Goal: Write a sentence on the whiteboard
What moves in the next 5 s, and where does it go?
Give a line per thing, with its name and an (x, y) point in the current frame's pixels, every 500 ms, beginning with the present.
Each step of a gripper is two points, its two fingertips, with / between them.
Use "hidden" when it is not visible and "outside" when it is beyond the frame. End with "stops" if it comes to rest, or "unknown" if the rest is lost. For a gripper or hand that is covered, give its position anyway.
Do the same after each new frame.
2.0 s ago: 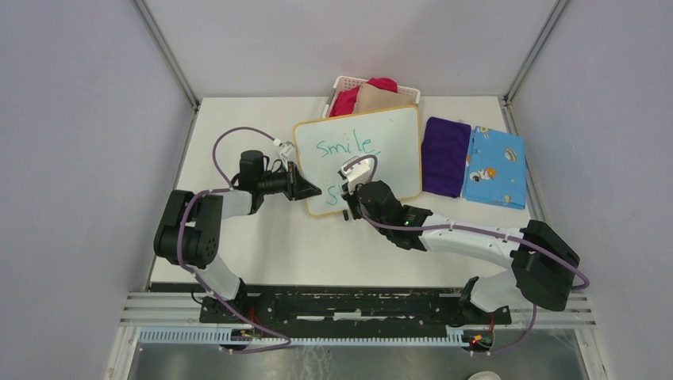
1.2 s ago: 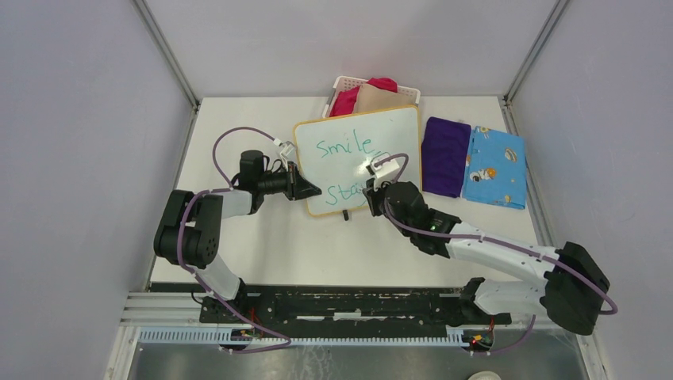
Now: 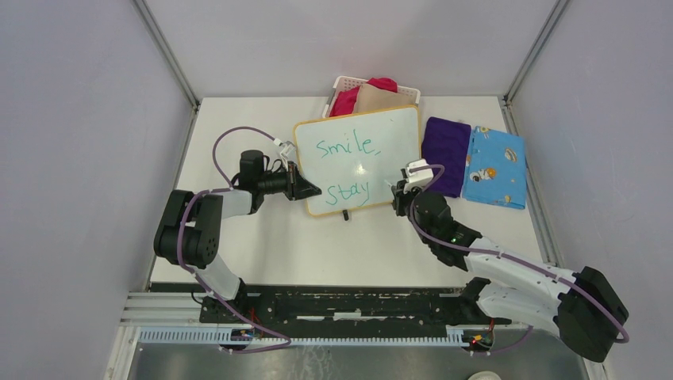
robot's right gripper: (394, 186)/(396, 185) (396, 186)/(399, 186) (394, 188)/(397, 187) (391, 190)/(394, 189) (387, 186)/(389, 185) (387, 182)/(389, 181) (385, 180)/(387, 179) (386, 182)/(389, 181) (390, 196)/(393, 195) (391, 201)/(394, 200) (392, 183)/(395, 182)

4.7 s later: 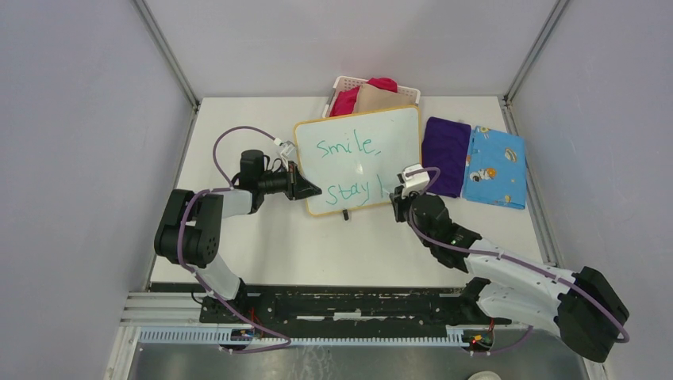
white marker pen: (394, 196) (393, 189) (391, 191) (388, 190) (388, 191) (396, 188) (400, 183) (398, 182) (397, 188) (396, 194) (396, 196)
robot's right gripper: (392, 193)/(395, 192) (392, 185)/(394, 184) (391, 188)/(394, 187) (387, 188)/(390, 187) (387, 190)/(390, 189) (398, 190)/(400, 189) (398, 176)/(401, 176) (395, 178)/(397, 178) (397, 186)/(400, 185) (396, 190)/(398, 189) (395, 193)/(397, 192)

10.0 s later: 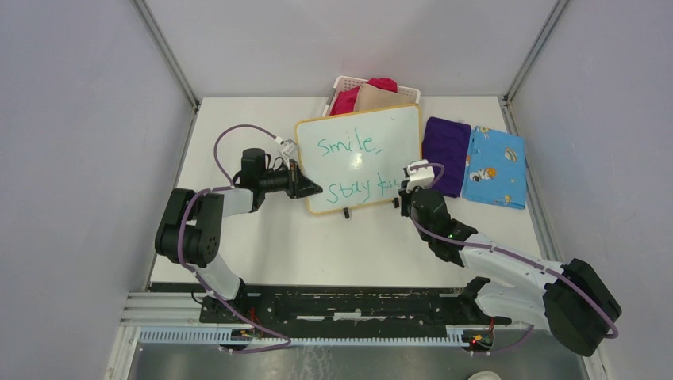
white marker pen: (403, 191) (403, 190) (405, 188) (407, 187) (410, 189) (413, 192) (411, 189) (410, 187) (412, 189) (413, 192) (416, 180)
robot's right gripper: (402, 189)/(405, 189) (403, 187)/(405, 187) (404, 185)/(407, 185) (408, 183)/(411, 182) (410, 188)/(412, 188) (412, 187)/(415, 187) (410, 186)/(413, 185) (409, 183)/(411, 182) (409, 183)/(412, 183) (411, 189)/(414, 189) (416, 175)/(419, 175)

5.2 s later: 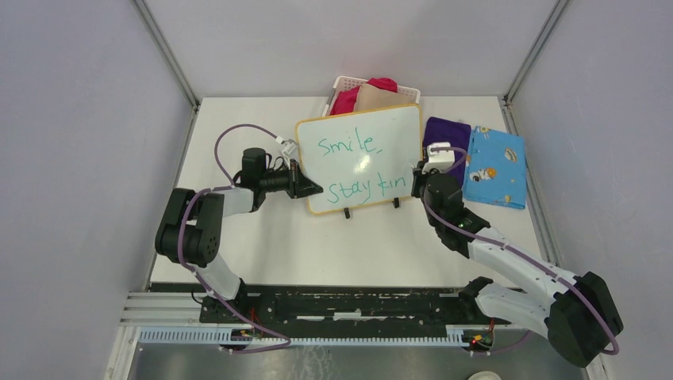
white marker pen: (417, 173) (419, 172) (420, 180) (420, 188) (419, 186) (418, 186) (417, 194) (420, 189) (417, 184) (403, 185) (398, 183)
robot's right gripper: (416, 169)/(419, 168) (418, 169)/(420, 169) (419, 178)/(421, 178) (419, 189)/(422, 189) (419, 182)/(421, 182) (416, 182)/(419, 182) (415, 194)/(418, 193) (421, 189)/(424, 189) (422, 182)/(424, 181) (395, 183)/(397, 182) (397, 178)/(399, 178)

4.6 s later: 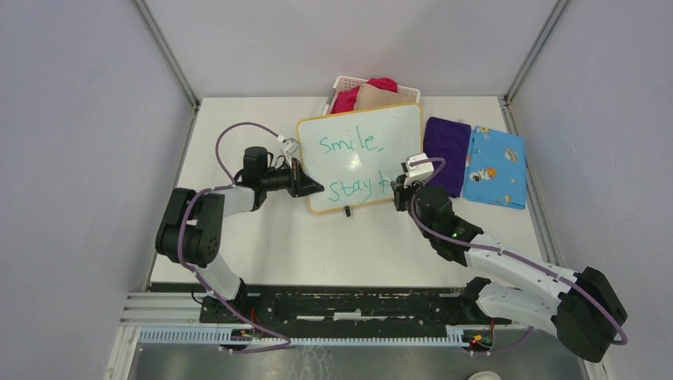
white marker pen: (396, 186) (399, 182) (399, 180) (399, 180) (400, 182) (410, 181) (423, 187) (429, 195) stops
robot's right gripper: (393, 181)/(396, 180) (400, 176)/(403, 175) (397, 175)/(399, 174) (397, 177)/(400, 176) (398, 178)/(401, 178) (406, 173)/(409, 173) (424, 191)/(426, 191) stops

